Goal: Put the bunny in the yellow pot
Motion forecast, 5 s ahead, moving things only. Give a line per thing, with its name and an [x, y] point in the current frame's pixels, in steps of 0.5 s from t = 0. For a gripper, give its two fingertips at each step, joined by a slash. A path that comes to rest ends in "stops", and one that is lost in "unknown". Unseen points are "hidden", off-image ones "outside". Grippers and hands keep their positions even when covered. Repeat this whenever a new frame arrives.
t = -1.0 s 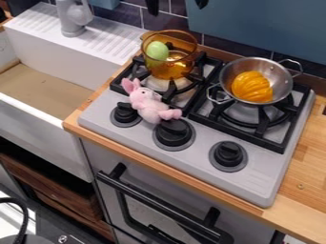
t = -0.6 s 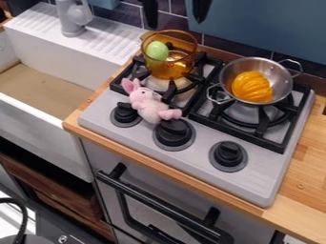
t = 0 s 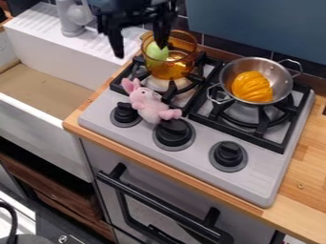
pink plush bunny: [150, 103] [150, 103] [150, 103] [151, 103] [155, 103] [154, 88] [155, 58] [160, 38] [169, 28] [173, 34] [177, 40]
black robot gripper: [120, 57]/[161, 48] [125, 88]/[163, 73] [130, 110]/[163, 89] [141, 121]/[167, 103] [153, 115]/[165, 102] [151, 96]/[163, 84] [153, 66]/[165, 54] [160, 46]/[170, 33] [170, 37]/[179, 24] [172, 43]/[183, 30] [168, 47]/[188, 33]

